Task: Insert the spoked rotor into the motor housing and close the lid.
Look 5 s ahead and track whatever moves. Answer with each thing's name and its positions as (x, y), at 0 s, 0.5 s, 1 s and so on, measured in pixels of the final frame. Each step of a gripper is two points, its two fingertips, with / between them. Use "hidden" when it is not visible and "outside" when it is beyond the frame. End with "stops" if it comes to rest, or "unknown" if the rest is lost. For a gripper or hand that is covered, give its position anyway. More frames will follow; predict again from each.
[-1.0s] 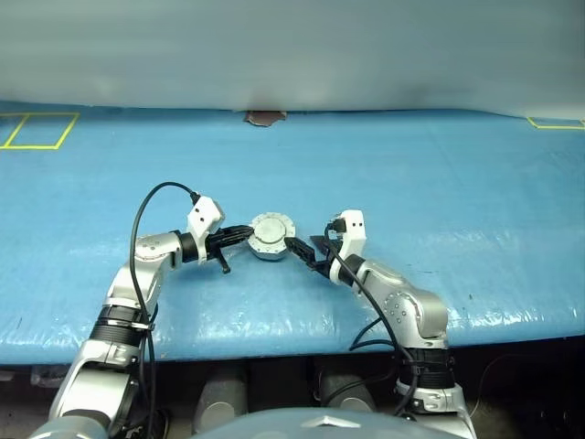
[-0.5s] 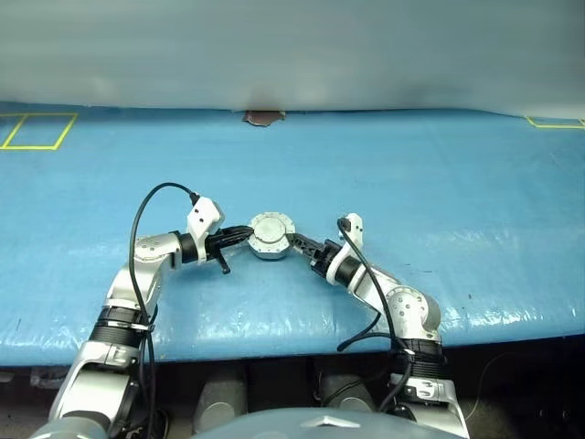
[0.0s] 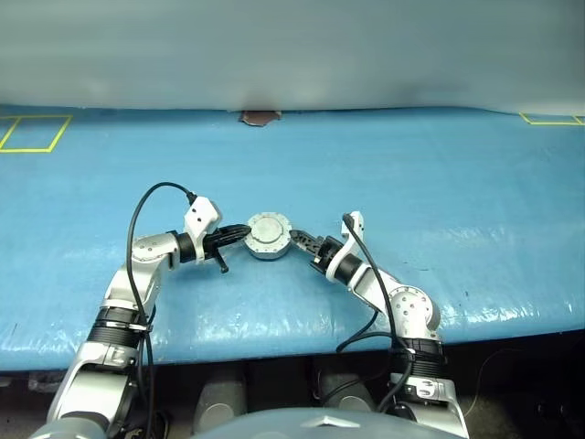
round silver motor housing with lid: (268, 236) (268, 236) (267, 236) (266, 236) (266, 235) (282, 201) (277, 183) (263, 188) (256, 192) (252, 195) (185, 200)
left gripper: (250, 228)/(250, 230) (250, 228)/(250, 230) (249, 227)/(249, 230) (249, 227)/(249, 230) (246, 222)/(247, 224) (238, 199)/(237, 204) (245, 195)/(247, 206) (256, 180)/(256, 197) (258, 177)/(255, 193) (255, 179)/(252, 195) (183, 184)/(186, 198)
right gripper: (290, 231)/(293, 243) (286, 233)/(290, 244) (282, 231)/(287, 243) (281, 228)/(285, 241) (283, 226)/(286, 239) (302, 194)/(301, 209) (298, 177)/(298, 192) (284, 181)/(285, 195) (277, 183)/(280, 198) (282, 172)/(285, 186) (319, 163)/(320, 176)

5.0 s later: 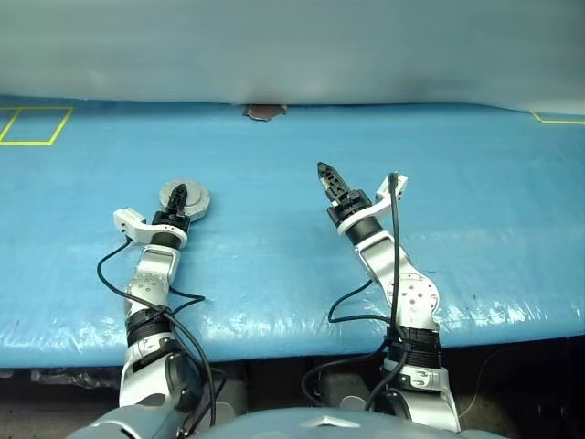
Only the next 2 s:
round silver motor housing with lid: (185, 200) (172, 201) (178, 200) stops
left gripper: (183, 184)/(186, 198) (163, 180)/(172, 198) (199, 168)/(223, 188) (254, 202)/(276, 234) (263, 216)/(281, 250)
right gripper: (319, 163)/(320, 176) (322, 161)/(323, 175) (319, 191)/(336, 184) (321, 226)/(348, 203) (320, 235)/(347, 209)

